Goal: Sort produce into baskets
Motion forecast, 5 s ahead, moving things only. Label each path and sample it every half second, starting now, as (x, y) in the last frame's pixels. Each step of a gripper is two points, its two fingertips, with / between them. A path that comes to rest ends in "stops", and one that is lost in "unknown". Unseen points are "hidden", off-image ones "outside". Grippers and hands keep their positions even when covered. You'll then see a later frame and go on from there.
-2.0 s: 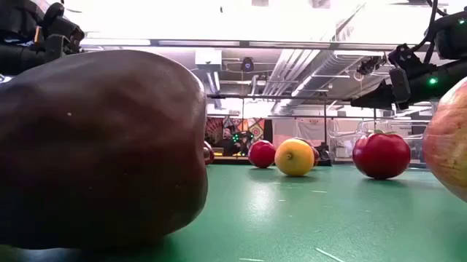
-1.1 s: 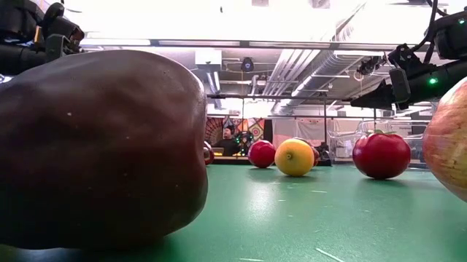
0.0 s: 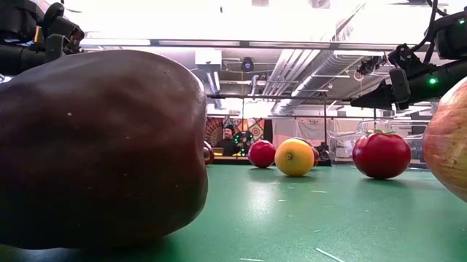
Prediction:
robot's left gripper: (126, 68)/(126, 68) (126, 68)/(126, 68) (126, 68)/(126, 68) (126, 67)/(126, 67) (126, 62)/(126, 62) (125, 39)/(125, 39) (124, 25)/(124, 25) (135, 25)/(135, 25) (150, 35)/(150, 35) (162, 33)/(162, 33) (157, 46)/(157, 46)

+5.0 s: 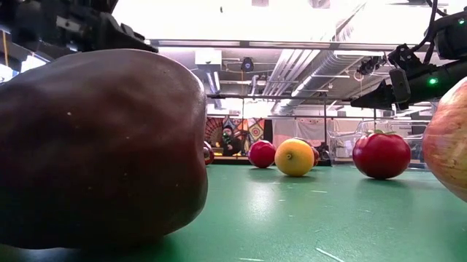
robot's left gripper: (157, 46)/(157, 46) (164, 54)/(162, 53) (154, 77)/(142, 75) (149, 87)/(122, 86) (160, 99)/(142, 103) (145, 110)/(128, 114) (157, 97)/(141, 93) (160, 102)/(146, 96) (157, 115)/(142, 113) (150, 137)/(130, 140) (138, 136)/(113, 140)

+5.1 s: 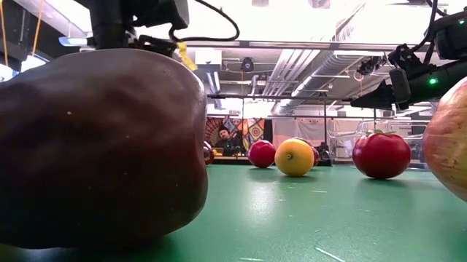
robot's left gripper: (142, 132)/(118, 135) (148, 103)/(132, 104) (128, 104)/(127, 104) (128, 104)/(113, 104) (133, 103)/(112, 104) (128, 117)/(104, 119) (131, 119)/(109, 119) (125, 136)/(98, 139) (126, 138)/(99, 141) (128, 130)/(104, 132) (142, 112)/(121, 110)

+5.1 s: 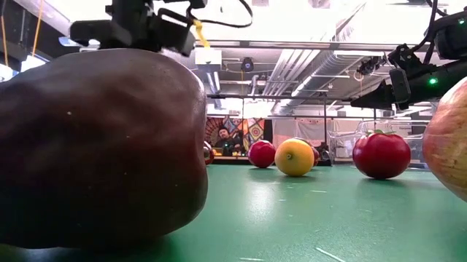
robot's left gripper: (147, 104)/(128, 102) (149, 70)/(146, 64) (112, 75)/(119, 76) (105, 105)/(117, 106) (108, 118)/(121, 121) (120, 125)/(133, 127) (122, 130)/(135, 132) (125, 130)/(137, 132) (130, 130)/(142, 131) stops

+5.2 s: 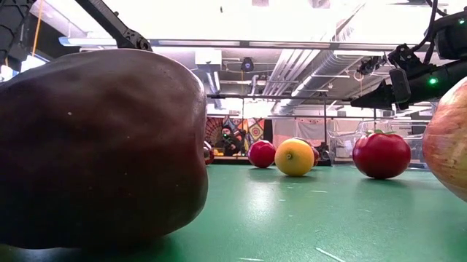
robot's left gripper: (131, 130)/(142, 131) (130, 128)/(138, 131) (130, 128)/(137, 131) (133, 128)/(136, 131) (135, 127)/(140, 131) (134, 126)/(139, 131) (146, 106)/(153, 109) (171, 72)/(175, 71) (186, 54)/(184, 51) (232, 55)/(231, 53) (259, 83)/(259, 80)

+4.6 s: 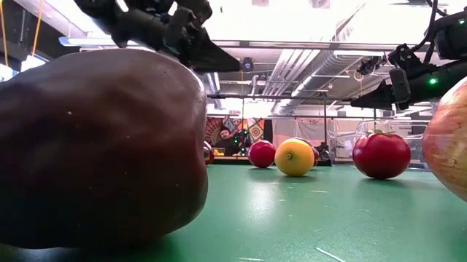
robot's left gripper: (241, 62)/(241, 59) (271, 89)/(273, 86) (292, 112)/(307, 107) (276, 135)/(298, 132) (267, 141)/(287, 145) (251, 151)/(262, 159) (240, 119)/(243, 120) (221, 100)/(221, 99) (216, 112)/(216, 110) (213, 117)/(214, 114) (213, 117)/(214, 114)
robot's right gripper: (351, 104)/(351, 104) (351, 104)/(351, 104) (351, 104)/(351, 104) (351, 104)/(351, 104) (351, 104)/(351, 104) (351, 104)/(351, 104) (345, 79)/(345, 79) (334, 92)/(332, 98) (304, 120)/(305, 122) (294, 138)/(293, 136) (293, 158)/(288, 152)

